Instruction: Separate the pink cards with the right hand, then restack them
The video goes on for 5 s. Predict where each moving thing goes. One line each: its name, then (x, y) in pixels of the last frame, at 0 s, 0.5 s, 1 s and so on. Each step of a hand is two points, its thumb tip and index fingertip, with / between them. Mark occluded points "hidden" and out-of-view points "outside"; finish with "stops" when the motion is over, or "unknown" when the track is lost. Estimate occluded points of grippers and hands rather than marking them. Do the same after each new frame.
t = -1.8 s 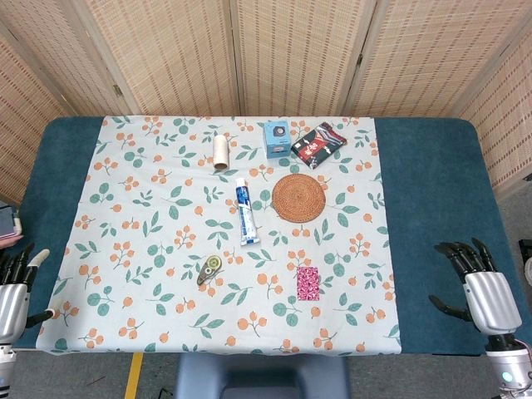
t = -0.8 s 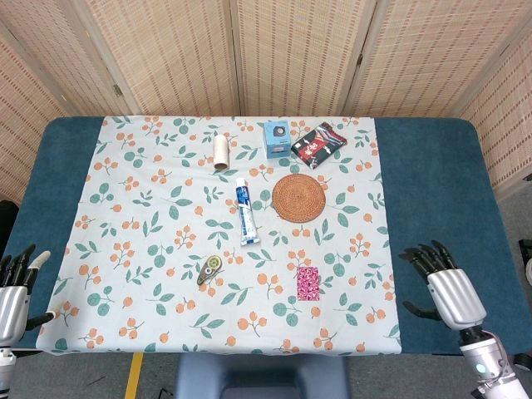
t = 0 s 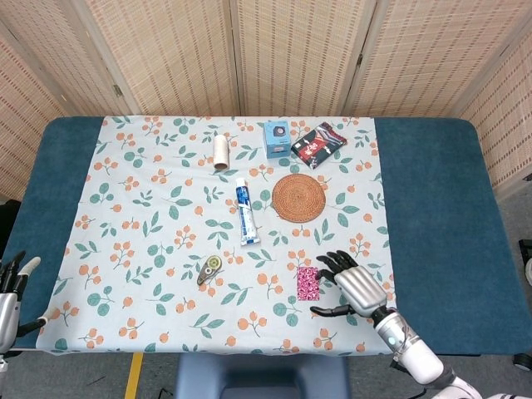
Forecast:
pink patterned card: (308, 283) (308, 283) (308, 283) (314, 283) (316, 283) (316, 283) (328, 283) (337, 283) (338, 283) (349, 283) (355, 284)
left robot hand: (54, 307)/(39, 259) (50, 311)/(37, 263) (48, 312)/(35, 265) (48, 312)/(37, 266) (48, 312)/(36, 267) (46, 314)/(33, 269) (47, 314)/(34, 270) (50, 313)/(38, 269) stops
right robot hand: (311, 308)/(316, 278) (293, 308)/(299, 278) (292, 308)/(300, 279) (307, 307)/(317, 280) (309, 308)/(318, 281) (302, 311)/(310, 282) (311, 311)/(320, 283) (331, 310)/(341, 282) (316, 311)/(325, 284) (326, 311)/(335, 284) (320, 316)/(329, 288)

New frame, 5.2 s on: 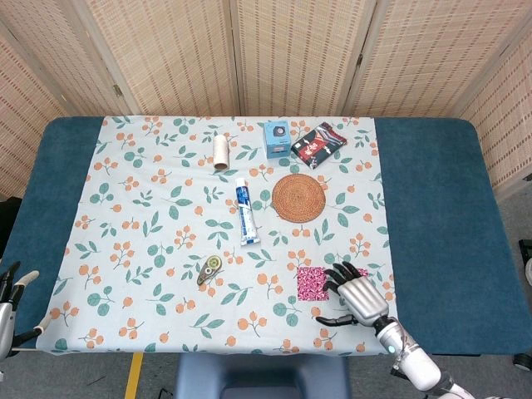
pink patterned card: (318, 283) (318, 283) (330, 278) (330, 278) (330, 278) (330, 278) (328, 272) (323, 258) (322, 257) stops
right robot hand: (316, 318)/(323, 290) (303, 323)/(310, 294) (313, 313)/(322, 286) (319, 321)/(327, 293) (321, 325)/(328, 296) (318, 323)/(325, 294) (318, 320)/(326, 292) (318, 306)/(327, 278) (316, 299)/(326, 272) (313, 301)/(322, 274) (313, 292)/(323, 266)

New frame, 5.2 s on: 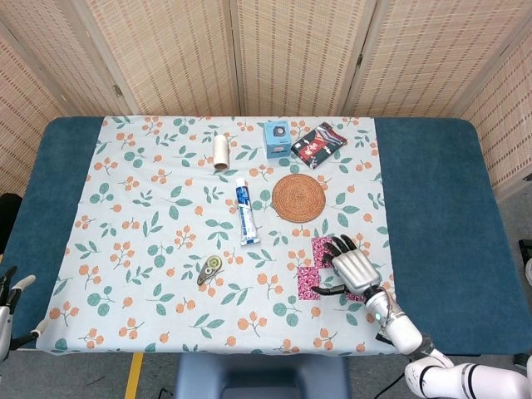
right robot hand: (313, 288)/(323, 263) (314, 299)/(322, 269) (327, 313)/(318, 268) (324, 311)/(318, 265) (318, 309)/(311, 262) (313, 305)/(306, 262) (310, 303)/(304, 262) (308, 302)/(304, 263) (308, 302)/(303, 264) (306, 303)/(301, 265) (313, 299)/(308, 262)

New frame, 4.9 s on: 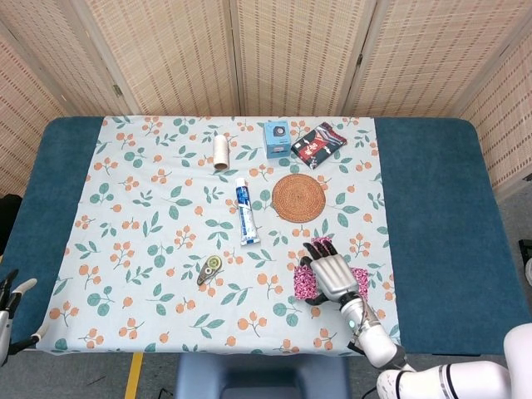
pink patterned card: (305, 283) (340, 277) (331, 263) (323, 253) stops
left robot hand: (47, 324)/(36, 281) (57, 319)/(47, 275) (56, 321)/(46, 277) (55, 322)/(44, 278) (56, 322)/(45, 278) (57, 323)/(49, 278) (55, 331)/(54, 279) (59, 326)/(52, 280) (56, 330)/(52, 280) stops
right robot hand: (306, 300)/(301, 263) (339, 295)/(338, 258) (330, 281)/(329, 244) (323, 271)/(320, 235) (326, 272)/(323, 231) (340, 286)/(340, 242) (354, 305)/(355, 262) (354, 305)/(355, 265) (354, 303)/(355, 266) (354, 303)/(355, 266) (348, 295)/(349, 260)

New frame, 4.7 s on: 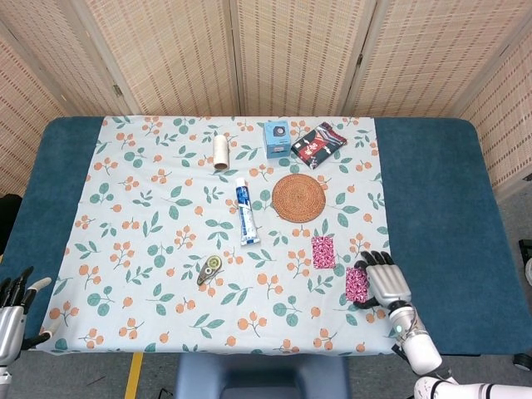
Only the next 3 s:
pink patterned card: (357, 284) (346, 273) (332, 261) (322, 253) stops
left robot hand: (52, 332)/(50, 280) (54, 327)/(47, 281) (54, 324)/(45, 282) (53, 324)/(44, 282) (53, 324)/(44, 282) (54, 324)/(45, 282) (57, 314)/(47, 272)
right robot hand: (353, 303)/(355, 266) (344, 291)/(345, 256) (331, 278)/(331, 244) (322, 269)/(320, 236) (322, 269)/(320, 234) (324, 268)/(320, 230) (351, 267)/(351, 224)

